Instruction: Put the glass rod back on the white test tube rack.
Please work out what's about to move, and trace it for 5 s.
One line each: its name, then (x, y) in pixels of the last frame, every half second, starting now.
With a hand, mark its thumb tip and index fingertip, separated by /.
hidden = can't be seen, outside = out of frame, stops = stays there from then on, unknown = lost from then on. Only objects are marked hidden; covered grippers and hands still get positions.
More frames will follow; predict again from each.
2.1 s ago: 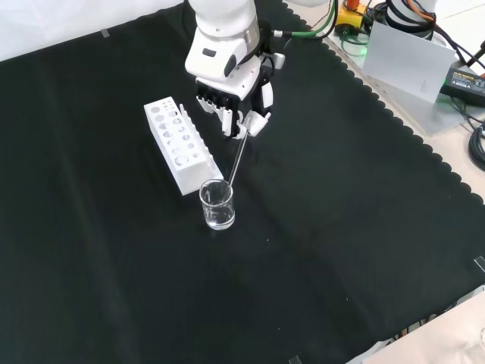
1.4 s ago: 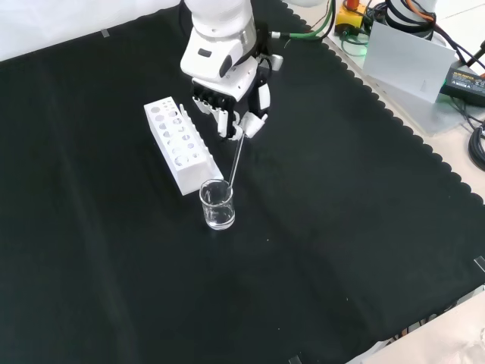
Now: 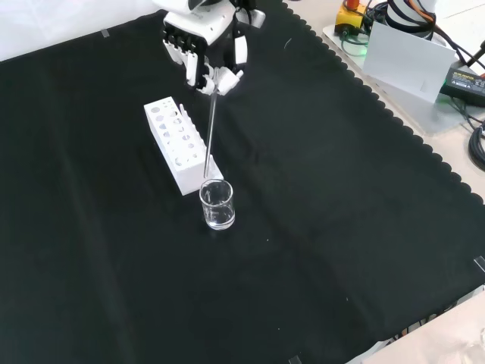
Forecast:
glass rod: (211, 123) (196, 108) (180, 89) (164, 72) (155, 58) (152, 50) (154, 43) (159, 39) (161, 45) (162, 52) (163, 58)
white robot hand: (221, 90)/(208, 92) (206, 75)/(192, 77) (189, 58)/(175, 57) (173, 41)/(159, 39) (162, 29)/(149, 27) (160, 22)/(147, 19) (163, 14)/(150, 10) (168, 9)/(155, 5) (169, 17)/(156, 14) (170, 25)/(157, 22) (169, 30)/(156, 27)

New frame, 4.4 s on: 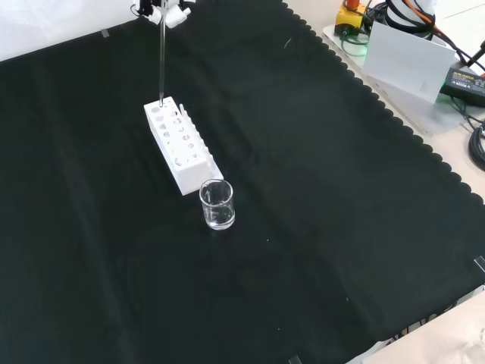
glass rod: (162, 51) (162, 57) (163, 63) (161, 68) (158, 72) (158, 76) (156, 76) (158, 74) (162, 74) (162, 75) (162, 80)
white robot hand: (170, 24)/(157, 20) (169, 29)/(157, 26) (169, 34)/(156, 32) (167, 40)/(154, 38) (163, 44)/(151, 42) (162, 49)/(151, 47) (162, 49)/(151, 47) (163, 45)/(152, 44) (168, 46)/(156, 44) (169, 49)/(157, 46) (168, 55)/(156, 52)

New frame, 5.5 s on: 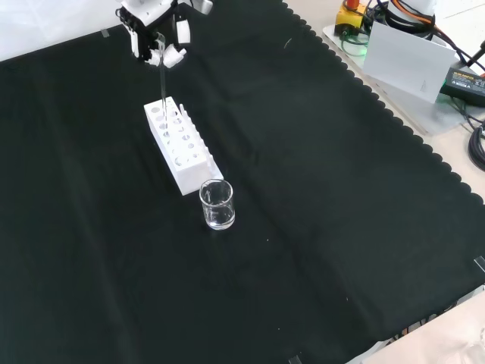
glass rod: (163, 88) (163, 95) (164, 100) stops
white robot hand: (167, 64)/(156, 62) (167, 73)/(155, 72) (167, 79)/(155, 78) (168, 81)/(157, 81) (167, 83)/(156, 83) (167, 86)/(155, 86) (168, 85)/(150, 88) (170, 82)/(141, 89) (172, 78)/(133, 88) (171, 65)/(131, 75) (169, 50)/(129, 58)

